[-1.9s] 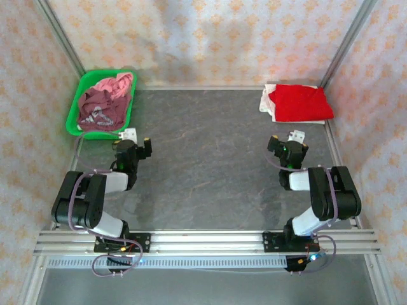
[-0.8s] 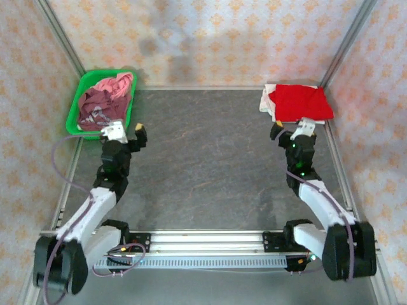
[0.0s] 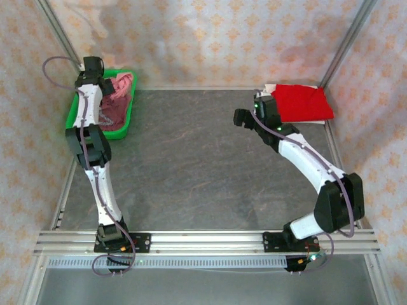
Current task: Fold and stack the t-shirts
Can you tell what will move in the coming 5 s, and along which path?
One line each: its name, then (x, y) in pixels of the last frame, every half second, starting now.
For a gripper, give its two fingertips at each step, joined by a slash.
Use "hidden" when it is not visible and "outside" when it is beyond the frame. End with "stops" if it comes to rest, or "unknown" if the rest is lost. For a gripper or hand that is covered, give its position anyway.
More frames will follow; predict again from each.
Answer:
mauve t-shirt with SHINE print: (103, 110) (103, 110) (102, 101) (116, 86) (182, 136) (209, 154) (210, 152) (210, 152) (206, 152) (189, 151) (182, 156)
robot's left gripper: (84, 95)/(104, 89) (99, 105)/(99, 105) (74, 52)/(74, 52) (96, 4)/(97, 4) (193, 58)/(201, 59) (181, 121)/(194, 122) (180, 158)/(190, 158) (205, 174)/(212, 175) (195, 168)/(195, 168) (159, 152)/(159, 152) (144, 149)/(146, 149)
robot's right gripper: (240, 114)/(261, 116) (243, 118)/(265, 121) (242, 117)/(264, 119) (242, 113)/(264, 116) (257, 109)/(281, 116) (249, 133)/(269, 137) (227, 144)/(242, 146) (244, 141)/(257, 147) (239, 135)/(252, 140) (231, 139)/(240, 144) (222, 122)/(232, 126)

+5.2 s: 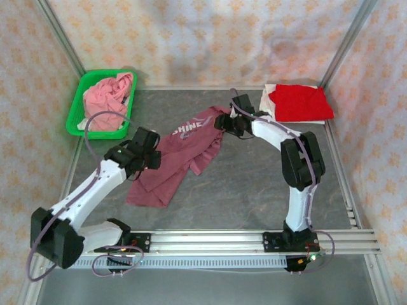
mauve t-shirt with SHINE print: (179, 158) (180, 157) (181, 156) (184, 152) stops
robot's left gripper: (143, 156)/(155, 157) (137, 179)/(149, 175) (151, 181)/(152, 181) (147, 158)/(147, 158) (146, 171)/(150, 169) (144, 180)/(153, 177) (142, 185)/(150, 182) (144, 182)/(144, 182) (138, 183)/(144, 180) (144, 181)/(148, 179) (142, 172)/(142, 172)
robot's right gripper: (217, 125)/(227, 129) (222, 135)/(234, 138) (222, 134)/(234, 138) (221, 137)/(231, 141) (216, 137)/(224, 141) (216, 138)/(224, 141) stops

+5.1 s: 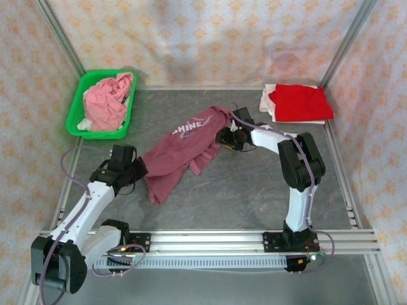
mauve t-shirt with SHINE print: (184, 151) (183, 151) (180, 147) (177, 144) (191, 144) (197, 139) (206, 135) (207, 135) (207, 134) (206, 133) (205, 131)
robot's left gripper: (142, 169)/(142, 169) (141, 154)/(141, 154) (131, 136)/(131, 136) (108, 113)/(108, 113) (108, 116)/(108, 116) (111, 63)/(111, 63) (132, 122)/(148, 117) (149, 162)/(159, 159) (160, 160)/(162, 159) (159, 148)/(159, 148) (153, 143)/(153, 143)
robot's right gripper: (217, 141)/(225, 144) (215, 141)/(221, 144) (220, 136)/(220, 136) (249, 114)/(249, 114) (278, 130)/(278, 130) (282, 115)/(282, 115) (278, 126)/(283, 130) (274, 135)/(283, 141) (275, 139)/(283, 145) (278, 149)/(286, 156) (274, 151)/(276, 153)

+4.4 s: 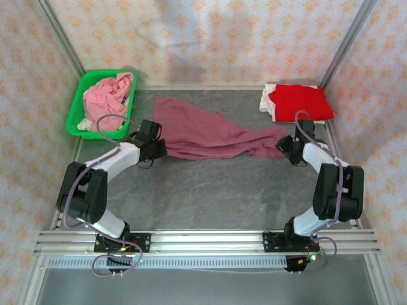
mauve t-shirt with SHINE print: (207, 133) (205, 131) (203, 129) (219, 127) (209, 141) (213, 158) stops
robot's left gripper: (160, 151)/(160, 151) (154, 143)/(154, 143) (143, 139)/(143, 139) (117, 109)/(117, 109) (65, 98)/(65, 98) (116, 89)/(116, 89) (135, 88)/(147, 87) (147, 117)/(158, 115) (154, 131)/(165, 129) (152, 144)/(163, 142) (151, 146)/(161, 144)
robot's right gripper: (280, 147)/(288, 154) (274, 150)/(277, 154) (282, 143)/(282, 143) (311, 113)/(311, 113) (370, 110)/(370, 110) (322, 80)/(322, 80) (263, 71)/(272, 79) (263, 97)/(270, 104) (243, 118)/(250, 125) (241, 114)/(245, 119) (242, 106)/(243, 106)

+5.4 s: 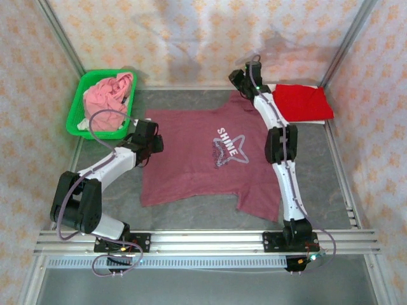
mauve t-shirt with SHINE print: (212, 155) (212, 155) (212, 155) (210, 149) (208, 146) stops
robot's left gripper: (148, 143)/(158, 141) (147, 138)/(154, 136) (161, 131)/(161, 131) (158, 119)/(158, 119) (157, 107)/(157, 107) (133, 140)/(144, 134) (130, 192)/(141, 185) (136, 191)/(142, 187) (136, 191)/(143, 187) (136, 191)/(140, 189) (137, 187)/(137, 187)
robot's right gripper: (231, 76)/(234, 79) (239, 97)/(239, 97) (248, 129)/(248, 129) (237, 124)/(237, 124) (231, 117)/(233, 118) (254, 133)/(262, 136) (258, 155)/(266, 159) (257, 157)/(266, 160) (259, 158)/(268, 161) (259, 158)/(269, 161) (257, 175)/(267, 180)

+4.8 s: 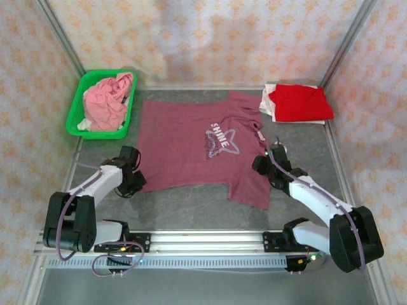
robot's left gripper: (137, 189)/(138, 189) (138, 186)/(138, 186) (138, 184)/(138, 184) (138, 184)/(138, 184) (138, 183)/(138, 183) (134, 186)/(134, 186) (132, 189)/(132, 189) (131, 182)/(131, 182) (128, 175)/(128, 175) (129, 168)/(129, 168) (128, 165)/(128, 165)
robot's right gripper: (257, 162)/(267, 166) (263, 193)/(272, 199) (262, 198)/(269, 204) (265, 202)/(268, 204) (266, 197)/(266, 197) (272, 196)/(272, 196) (275, 186)/(275, 186) (272, 164)/(272, 164) (271, 157)/(271, 157) (268, 148)/(268, 148) (266, 143)/(266, 143)

